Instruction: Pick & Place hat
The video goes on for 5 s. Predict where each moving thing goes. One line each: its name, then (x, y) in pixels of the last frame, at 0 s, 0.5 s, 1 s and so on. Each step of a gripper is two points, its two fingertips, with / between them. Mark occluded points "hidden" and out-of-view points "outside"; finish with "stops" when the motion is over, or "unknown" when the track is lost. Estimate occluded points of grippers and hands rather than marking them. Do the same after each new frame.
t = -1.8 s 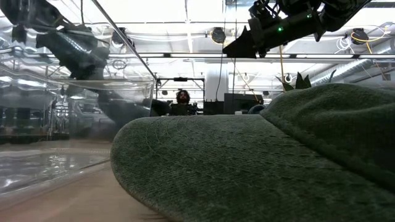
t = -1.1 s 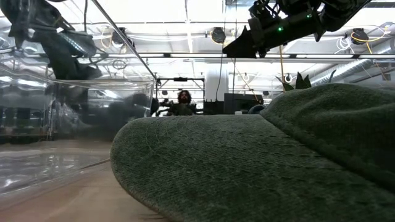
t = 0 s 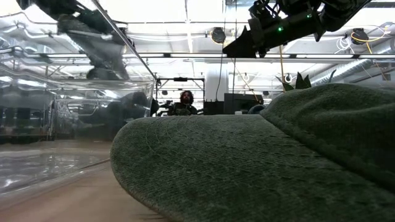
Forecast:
dark baseball cap: (117, 115) (117, 117) (116, 118) (114, 118) (114, 118) (114, 118) (114, 118) (111, 115) stops
robot's left gripper: (130, 87)/(135, 83) (118, 119)/(119, 119) (121, 117)/(121, 117) (139, 66)/(140, 65) (151, 71)/(153, 74) (147, 102)/(151, 109) (139, 106)/(142, 110) (133, 82)/(133, 82) (111, 76)/(111, 76) (111, 107)/(111, 108) (111, 94)/(113, 97)

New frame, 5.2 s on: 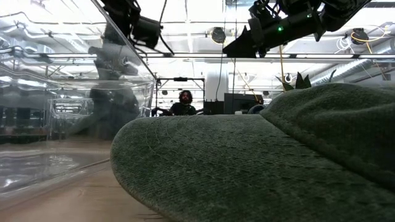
robot's left gripper: (110, 85)/(114, 88) (104, 68)/(112, 71) (104, 96)/(111, 98) (99, 124)/(104, 125) (106, 109)/(111, 109) (121, 80)/(125, 80) (125, 15)/(122, 10) (123, 25)/(121, 20) stops
robot's right gripper: (225, 50)/(229, 53) (225, 50)/(229, 53) (225, 50)/(229, 54) (225, 50)/(229, 53) (225, 50)/(229, 54) (225, 51)/(230, 55) (224, 48)/(228, 52) (232, 5)/(226, 16) outside outside outside

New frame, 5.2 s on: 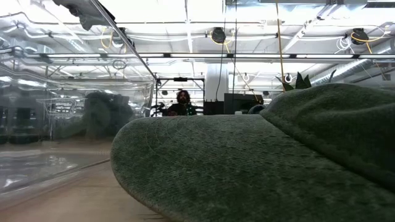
green baseball cap: (278, 157) (275, 155) (272, 153) (283, 126) (322, 46) (248, 13) (238, 41) (220, 57) (227, 28) (227, 21) (223, 24)
robot's left gripper: (123, 26)/(121, 22) (123, 26)/(121, 22) (123, 26)/(121, 22) (123, 26)/(121, 22) (123, 26)/(121, 22) (123, 26)/(121, 22) (123, 26)/(121, 22) (123, 26)/(121, 21) (123, 26)/(121, 21) (128, 23)/(126, 20) (167, 8)/(163, 1)
robot's right gripper: outside outside outside/(391, 107) outside outside outside (244, 18)/(244, 18) (224, 38)/(224, 38) outside stops

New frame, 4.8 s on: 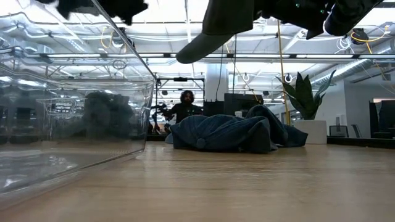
green baseball cap: (222, 22) (225, 26) (225, 25) (223, 14) (227, 7) (226, 5) (226, 3) (223, 2) (218, 2) (207, 2) (200, 2)
robot's left gripper: (154, 4)/outside (179, 31)/(177, 25) (184, 49)/(184, 42) (186, 42)/(186, 34) (189, 28)/(187, 14) (189, 38)/(189, 16) (198, 27)/(195, 3) (199, 24)/(198, 7) (199, 25)/(198, 5) (199, 20)/outside (200, 8)/outside

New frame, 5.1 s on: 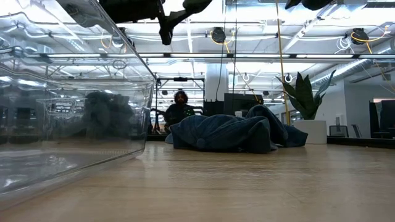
green baseball cap: (199, 2) (197, 2) (194, 1) (192, 1) (190, 4) (184, 7) (184, 5) (185, 4) (184, 14) (186, 10) (186, 7)
robot's left gripper: (200, 7)/outside (200, 1)/outside outside outside outside outside outside outside (167, 1)/(167, 0) stops
robot's right gripper: outside outside outside outside (204, 11)/(207, 12) (206, 20)/(212, 17) (218, 41)/(227, 35) (211, 33)/(212, 33) (197, 23)/(197, 23) outside outside

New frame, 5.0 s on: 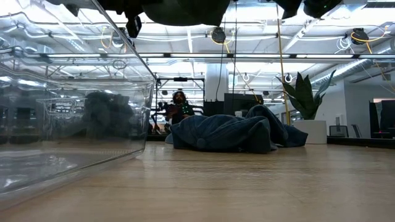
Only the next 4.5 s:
green baseball cap: (186, 7) (177, 3) (154, 42) (104, 55) (101, 62) (95, 70) (89, 73) (95, 75) (98, 91) (102, 106)
robot's left gripper: (166, 4)/(166, 3) outside (133, 35)/(133, 34) (96, 40)/(96, 40) (89, 46)/(89, 46) (85, 43)/(85, 42) (86, 42)/(86, 42) (88, 49)/(88, 49) (82, 85)/(83, 84) (99, 70)/(100, 70)

